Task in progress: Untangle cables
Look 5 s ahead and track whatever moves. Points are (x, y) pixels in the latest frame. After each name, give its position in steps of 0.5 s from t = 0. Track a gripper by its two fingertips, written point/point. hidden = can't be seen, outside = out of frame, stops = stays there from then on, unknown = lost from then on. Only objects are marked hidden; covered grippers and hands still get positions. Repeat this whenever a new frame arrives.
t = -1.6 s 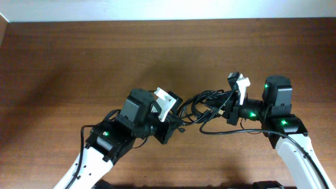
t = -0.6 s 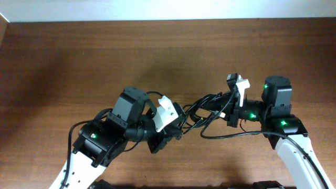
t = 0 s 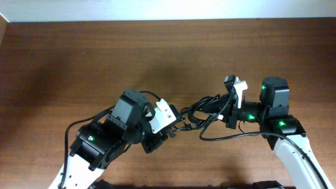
tangled black cable bundle: (203, 112) (202, 107) (202, 104) (202, 104) (203, 104) (204, 105) (205, 105) (199, 109) (192, 113) (190, 118) (193, 119)
robot's left gripper: (169, 130)/(169, 130) (152, 116)/(157, 123) (166, 104)/(182, 132) (184, 112)/(199, 126) (193, 107)/(208, 124) (195, 103)/(210, 118) (201, 105)/(204, 108) (199, 109)/(200, 110) (183, 113)/(183, 113) (181, 115)/(181, 115) (198, 120)/(198, 120)
robot's right gripper: (204, 105)/(204, 105) (208, 101)/(208, 101) (209, 99)/(209, 99) (209, 99)/(209, 99) (209, 99)/(209, 99) (209, 99)/(209, 99) (208, 101)/(208, 101) (207, 107)/(216, 95) (214, 107)/(223, 98) (218, 127)/(226, 113) (217, 133)/(227, 116)

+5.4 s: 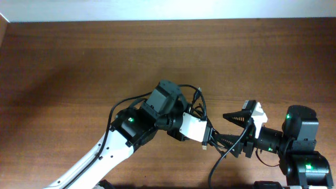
tangled black cable bundle: (198, 121) (198, 117) (202, 118) (207, 117) (211, 117) (208, 105) (207, 99) (208, 101) (208, 108) (207, 115) (207, 119)
robot's left gripper: (204, 121)/(204, 122) (202, 117)/(201, 117) (206, 118)/(206, 119) (205, 115)/(205, 121) (192, 112)/(200, 136) (160, 103)/(184, 124) (168, 104)/(190, 118) (197, 101)/(211, 108) (212, 108)/(213, 108) (203, 116)/(204, 117) (203, 119)/(203, 121)
robot's right gripper: (214, 135)/(223, 117) (214, 133)/(222, 116) (216, 129)/(219, 122) (218, 124)/(218, 124) (221, 113)/(221, 113) (224, 103)/(224, 103) (232, 100)/(232, 99) (232, 102)/(232, 102) (228, 97)/(228, 97) (239, 103)/(242, 79) (240, 93)/(238, 90)

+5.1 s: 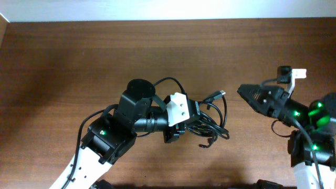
tangled black cable bundle: (207, 120) (178, 105) (186, 134) (194, 134) (201, 130) (204, 128) (204, 125) (195, 117) (181, 108) (187, 106) (192, 107)
robot's left gripper: (203, 119)/(203, 120) (170, 111)/(172, 111) (179, 135)/(180, 137) (187, 133)/(187, 134) (196, 129)/(197, 131) (198, 131)/(198, 133) (195, 133)/(195, 135) (189, 125)/(190, 126) (174, 114)/(175, 115) (171, 111)/(172, 112) (189, 112)/(189, 113)
robot's right gripper: (241, 87)/(239, 89) (233, 103)/(246, 109) (215, 126)/(235, 122) (204, 133)/(219, 122) (207, 128)/(208, 127) (215, 121)/(215, 121) (216, 119)/(216, 119) (215, 118)/(216, 118) (228, 116)/(231, 116) (211, 113)/(222, 107) (208, 126)/(216, 113)

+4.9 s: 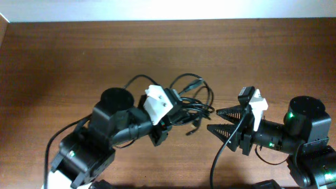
tangled black cable bundle: (192, 105) (195, 113) (194, 116) (197, 118) (201, 119) (204, 118) (205, 117) (209, 120) (213, 124) (215, 124) (218, 120)
robot's left gripper: (185, 110)/(186, 111) (190, 117)/(191, 118) (189, 122)/(189, 123) (191, 124)/(191, 126) (199, 118)/(199, 120) (196, 108)/(197, 110) (196, 108)/(196, 109) (208, 115)/(208, 116) (208, 117)/(209, 119) (213, 135)/(213, 137) (215, 138)/(215, 140)
robot's right gripper: (209, 126)/(216, 113) (210, 126)/(217, 112) (214, 121)/(224, 108) (216, 117)/(227, 105) (212, 128)/(221, 112) (211, 130)/(221, 113) (210, 133)/(220, 113) (210, 133)/(219, 113) (215, 121)/(215, 121) (219, 112)/(219, 112) (225, 98)/(225, 98)

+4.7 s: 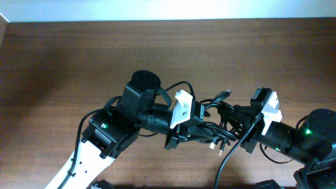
tangled black cable bundle: (216, 123) (219, 118) (222, 133) (216, 132) (205, 116) (208, 123) (208, 125) (205, 126) (205, 129) (209, 126) (213, 126)
robot's left gripper: (214, 136)/(213, 138) (216, 137)/(216, 139) (214, 143)/(214, 145) (212, 149)/(211, 150) (199, 129)/(200, 131) (200, 140)/(200, 142) (199, 137)/(199, 139) (189, 127)/(189, 129) (195, 142)/(195, 144) (200, 137)/(200, 139) (202, 134)/(202, 136)
robot's right gripper: (221, 107)/(221, 107) (226, 96)/(226, 96) (230, 85)/(232, 83) (238, 94)/(260, 86) (239, 111)/(271, 93) (221, 139)/(241, 109) (213, 136)/(225, 111) (216, 132)/(223, 117) (214, 139)/(218, 122) (212, 144)/(216, 127) (214, 138)/(214, 138)

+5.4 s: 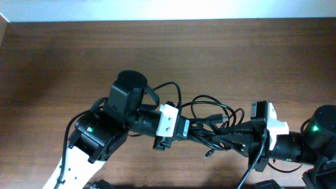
tangled black cable bundle: (213, 126) (218, 134) (217, 136) (222, 143) (226, 146) (216, 130) (197, 102) (201, 107) (204, 106) (212, 98) (213, 96)
robot's left gripper: (203, 137)/(203, 139) (211, 146)/(210, 147) (208, 152)/(208, 154) (210, 158)/(209, 160) (216, 161)/(216, 163) (211, 147)/(210, 149) (194, 118)/(195, 120) (196, 122)/(196, 123) (202, 122)/(202, 124) (176, 91)/(184, 122) (171, 90)/(180, 120)
robot's right gripper: (214, 132)/(214, 132) (211, 128)/(212, 127) (211, 122)/(211, 122) (209, 115)/(209, 115) (205, 111)/(206, 104) (226, 93)/(257, 70) (230, 103)/(261, 82) (211, 138)/(226, 101) (210, 120)/(211, 119) (222, 103)/(222, 103) (222, 99)/(222, 99)

